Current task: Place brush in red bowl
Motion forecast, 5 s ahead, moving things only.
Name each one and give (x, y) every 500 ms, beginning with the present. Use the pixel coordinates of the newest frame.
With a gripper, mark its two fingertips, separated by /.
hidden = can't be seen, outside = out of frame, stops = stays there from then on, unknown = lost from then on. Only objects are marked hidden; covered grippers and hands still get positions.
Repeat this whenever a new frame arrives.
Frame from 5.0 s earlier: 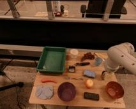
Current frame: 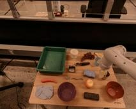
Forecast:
robot's right gripper: (100, 76)/(97, 62) (100, 75)/(97, 62) (100, 75)/(97, 61) (98, 74)/(96, 61) (93, 72)/(91, 59) (90, 68)/(88, 56) (89, 68)/(87, 56) (88, 67)/(85, 56) (87, 67)/(84, 55) (86, 66)/(83, 54) (86, 66)/(84, 55)

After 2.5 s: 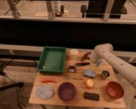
robot's right gripper: (90, 68)/(88, 56) (89, 68)/(87, 56) (88, 67)/(85, 56) (87, 67)/(84, 55) (86, 66)/(83, 54) (86, 66)/(84, 55) (86, 66)/(84, 55) (86, 68)/(84, 58) (85, 68)/(83, 59) (84, 66)/(83, 60) (84, 63)/(84, 63)

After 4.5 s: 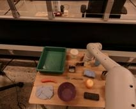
black-handled brush: (78, 66) (78, 66) (81, 63) (85, 60) (92, 60) (100, 62) (108, 63) (109, 68) (114, 70) (119, 74) (120, 78)
robot's right gripper: (84, 66)/(83, 60) (84, 63)/(84, 63) (88, 59)/(88, 58) (91, 55)/(91, 54) (97, 53)/(97, 52) (108, 55)/(108, 54) (113, 58)/(113, 57) (114, 63)/(114, 61) (121, 65)/(121, 64) (127, 69)/(127, 67) (126, 71)/(126, 70)

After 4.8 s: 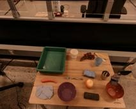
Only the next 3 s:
black-handled brush: (120, 77) (120, 79) (121, 81) (123, 84) (123, 84) (123, 84) (122, 84)
robot's right gripper: (127, 71)/(126, 70) (126, 72)/(126, 71) (129, 75)/(129, 74) (132, 79)/(132, 78) (131, 78)/(131, 77) (131, 79)/(131, 77) (129, 79)/(128, 78)

